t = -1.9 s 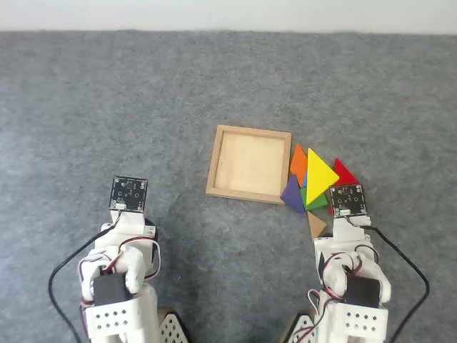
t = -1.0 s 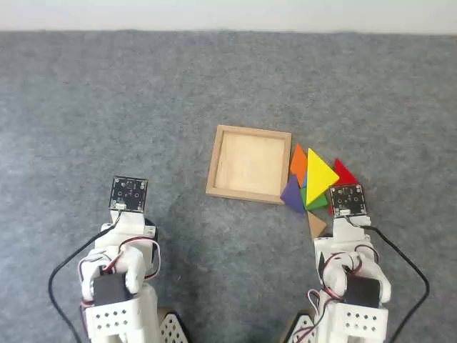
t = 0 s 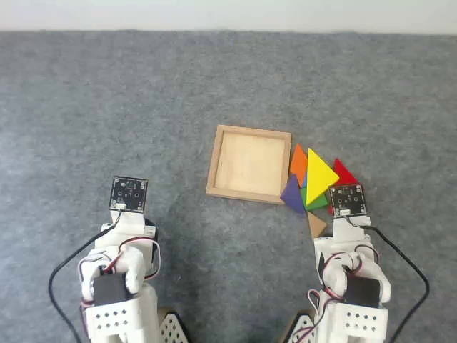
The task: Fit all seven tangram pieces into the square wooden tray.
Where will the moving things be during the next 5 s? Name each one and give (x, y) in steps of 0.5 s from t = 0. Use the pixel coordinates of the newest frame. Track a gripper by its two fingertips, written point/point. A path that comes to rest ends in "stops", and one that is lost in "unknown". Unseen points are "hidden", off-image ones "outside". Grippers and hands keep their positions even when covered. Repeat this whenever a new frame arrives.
right gripper: (329, 237)/(335, 237) (329, 237)/(335, 237) (329, 237)/(335, 237) (329, 237)/(335, 237) (329, 237)/(335, 237) (329, 237)/(335, 237) (319, 236)/(325, 235) (333, 216)/(339, 216) (334, 191)/(340, 191) (339, 178)/(344, 178) (336, 182)/(341, 181)

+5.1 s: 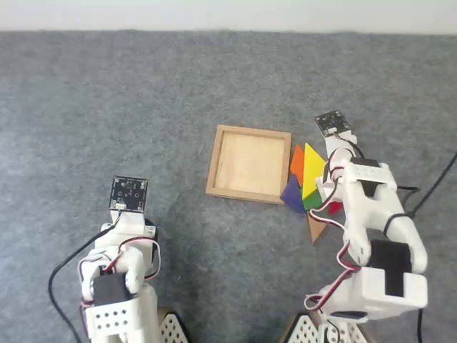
red triangle: (344, 189) (354, 194) (358, 197) (362, 201) (365, 204) stops
right gripper: (334, 182)/(340, 181) (347, 184)/(353, 183) (354, 187)/(360, 187) (361, 191)/(367, 192) (366, 195)/(373, 196) (362, 199)/(374, 202) (359, 201)/(376, 207) (360, 196)/(380, 206) stops

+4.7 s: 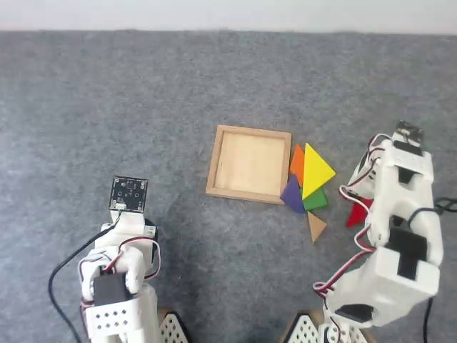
red triangle: (365, 204) (367, 203) (368, 201) (369, 200) (368, 199) (367, 198) (367, 196) (367, 194) stops
right gripper: (360, 195)/(381, 206) (360, 195)/(382, 205) (359, 194)/(383, 203) (356, 196)/(383, 203) (350, 198)/(381, 202) (351, 198)/(380, 202) (352, 196)/(381, 200) (353, 194)/(382, 197) (354, 193)/(382, 196) stops

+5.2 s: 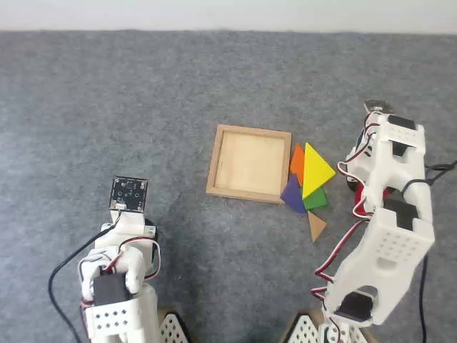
right gripper: (355, 189)/(382, 195) (357, 189)/(383, 198) (359, 190)/(384, 200) (358, 192)/(384, 202) (358, 195)/(385, 205) (358, 199)/(385, 207) (358, 196)/(383, 205) (359, 195)/(383, 205) (362, 190)/(382, 198) (366, 182)/(381, 187) (358, 169)/(372, 173)

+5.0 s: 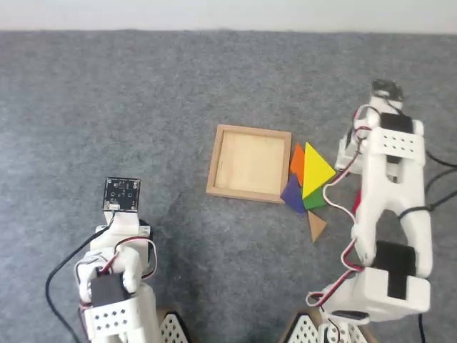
right gripper: (358, 169)/(372, 173) (363, 177)/(376, 183) (366, 183)/(377, 189) (367, 180)/(378, 186) (367, 179)/(378, 185) (365, 174)/(377, 180) (364, 169)/(377, 174) (361, 181)/(374, 185) (363, 184)/(376, 189) (362, 182)/(375, 186) (362, 179)/(375, 184)

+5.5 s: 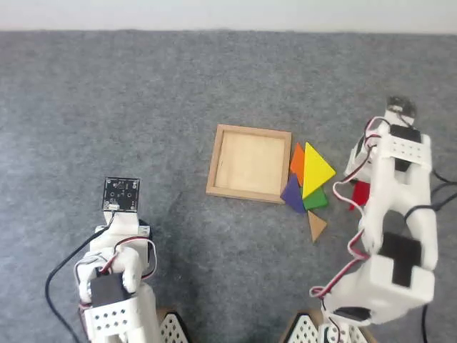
red triangle: (366, 186) (316, 176) (265, 165) (233, 160) (229, 164) (228, 163) (228, 159) stops
right gripper: (362, 177)/(375, 182) (311, 168)/(324, 172) (260, 158)/(273, 162) (228, 153)/(241, 157) (224, 156)/(237, 158) (227, 171)/(239, 167) (226, 174)/(240, 168) (259, 171)/(274, 165) (283, 167)/(298, 164) (295, 164)/(308, 162) (307, 161)/(319, 161)

